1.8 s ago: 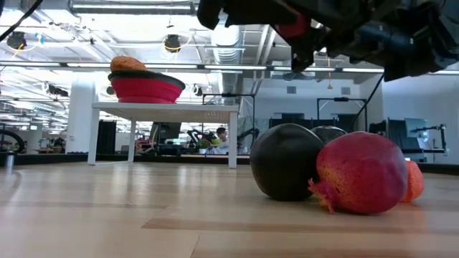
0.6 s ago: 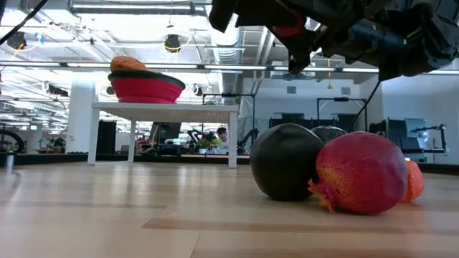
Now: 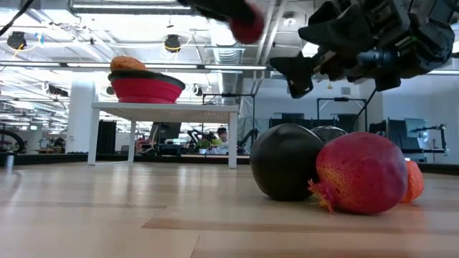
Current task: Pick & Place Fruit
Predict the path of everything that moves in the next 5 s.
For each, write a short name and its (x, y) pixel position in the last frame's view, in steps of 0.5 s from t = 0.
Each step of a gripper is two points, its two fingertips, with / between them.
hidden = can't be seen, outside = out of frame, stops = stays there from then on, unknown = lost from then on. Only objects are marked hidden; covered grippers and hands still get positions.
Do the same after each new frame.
small red fruit: (247, 24) (180, 39) hidden hidden hidden hidden hidden hidden hidden hidden hidden
dark avocado: (288, 162) (288, 162) (288, 162) (288, 162) (288, 162) (288, 162) (288, 162) (288, 162) (285, 159) (280, 155) (275, 151)
robot's left gripper: (254, 27)/(255, 22) (166, 29)/(175, 25) (148, 66)/(158, 65) (149, 76)/(159, 77) (144, 78)/(154, 80) (141, 80)/(154, 81) (157, 55)/(168, 50) (190, 20)/(188, 9) (231, 130)/(231, 122) (261, 169)/(295, 169) (270, 177)/(303, 178)
robot's right gripper: (297, 34)/(271, 62) (288, 16)/(263, 44) (285, 14)/(261, 43) (285, 17)/(261, 46) (285, 17)/(261, 46) (285, 16)/(261, 45) (281, 20)/(259, 47) (282, 22)/(266, 45) outside/(270, 28) outside outside

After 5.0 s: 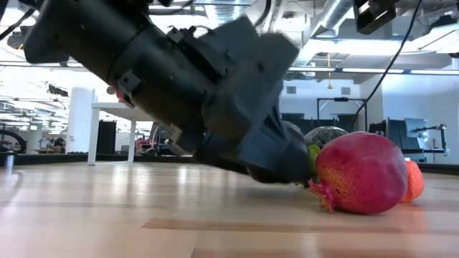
dark avocado: (275, 151) hidden (181, 28) (171, 64) (164, 72) (161, 75) (161, 75) (161, 75) hidden hidden hidden
robot's left gripper: (270, 177)/(303, 178) (230, 10)/outside (178, 38)/(193, 35) (167, 71)/(181, 72) (154, 81)/(169, 84) (153, 82)/(168, 84) (150, 82)/(167, 85) (148, 82)/(167, 85) (150, 81)/(169, 83) (161, 52)/(178, 51) (214, 9)/outside

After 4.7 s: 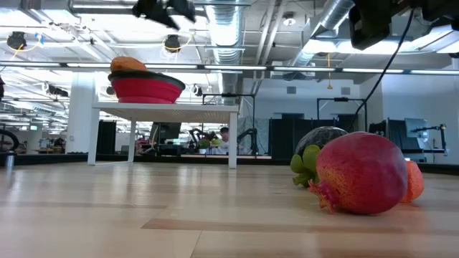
mangosteen with green leaves: (323, 157) (323, 157) (324, 157) (323, 149) (321, 112) (298, 48) (298, 42) (296, 42) (293, 45) (295, 27) (297, 9)
robot's left gripper: (179, 30)/(194, 24) (247, 28)/(270, 5) (299, 132)/(339, 123) (311, 151)/(345, 142) (321, 110)/(342, 87) (298, 54)/(314, 20) (296, 56)/(312, 21) (297, 55)/(314, 21) (298, 50)/(314, 13) outside outside
robot's right gripper: outside outside outside outside/(388, 18) (412, 74)/(365, 91) (337, 62)/(315, 71) (316, 46)/(292, 56) (298, 37)/(278, 54) (297, 48)/(281, 66) (322, 11)/(283, 52) outside/(274, 18)

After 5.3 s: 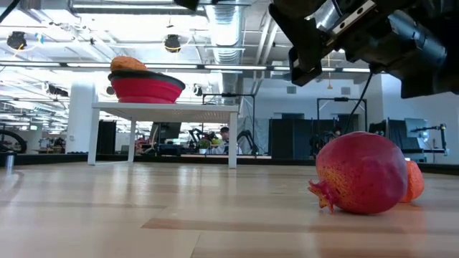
mangosteen with green leaves: (297, 1) (296, 1) (227, 42) (176, 28) (153, 50) (151, 60) (152, 64) (154, 69) (154, 70) (154, 70) hidden
robot's left gripper: outside outside (263, 46)/(271, 39) (177, 23)/(186, 7) (154, 54)/(166, 56) (142, 73)/(156, 75) (145, 73)/(163, 75) (136, 43)/(155, 39) (181, 22)/(192, 2) (246, 92)/(265, 54) (304, 147)/(353, 122)
robot's right gripper: outside/(271, 11) outside/(268, 18) (318, 89)/(277, 130) (315, 75)/(274, 119) (306, 71)/(267, 115) (304, 72)/(267, 116) (309, 69)/(270, 115) (290, 77)/(262, 116) (331, 30)/(296, 77) (381, 21)/(343, 64) (381, 21)/(343, 64)

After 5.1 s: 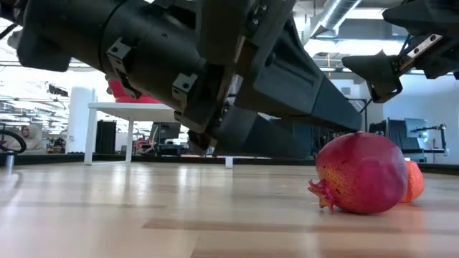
red pomegranate: (361, 173) (366, 171) (391, 171) (392, 172) (389, 172) (376, 168) (373, 168) (372, 168) (417, 170) (422, 171) (422, 171)
bright orange fruit: (399, 181) (415, 179) (432, 179) (432, 179) (432, 179) (430, 179) (434, 179) (435, 179) (455, 179) stops
robot's left gripper: (309, 152)/(359, 124) (318, 192)/(378, 176) (324, 194)/(377, 188) (356, 68)/(403, 23) (357, 146)/(419, 131) (338, 179)/(402, 164) (333, 164)/(389, 161) (345, 129)/(381, 140) (379, 162)/(418, 185) (390, 161)/(433, 184) (402, 170)/(451, 186)
robot's right gripper: (381, 21)/(343, 64) (381, 23)/(343, 65) (381, 26)/(343, 68) (384, 26)/(345, 68) (387, 27)/(347, 69) (387, 26)/(347, 69) (387, 27)/(347, 69) (398, 22)/(353, 66) (408, 11)/(358, 60) (395, 18)/(352, 63) (395, 19)/(353, 63)

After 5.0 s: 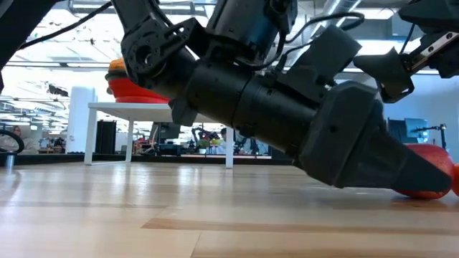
red pomegranate: (422, 171) (400, 150) hidden (177, 40) (177, 58) (161, 38) (146, 49) (134, 67) stops
robot's left gripper: (402, 170)/(451, 186) (391, 152)/(422, 157) outside (173, 30)/(187, 26) (172, 60)/(183, 64) (164, 43)/(177, 44) (117, 57)/(133, 56) (128, 69)/(145, 65) (130, 65)/(149, 61) (154, 34)/(164, 17) (212, 28)/(220, 0)
robot's right gripper: (395, 19)/(353, 63) (408, 18)/(360, 65) (405, 19)/(359, 65) (402, 19)/(357, 65) (399, 21)/(356, 67) (399, 22)/(356, 67) (398, 13)/(355, 61) (397, 12)/(355, 61) (397, 13)/(355, 61) (392, 22)/(352, 64) outside/(395, 55)

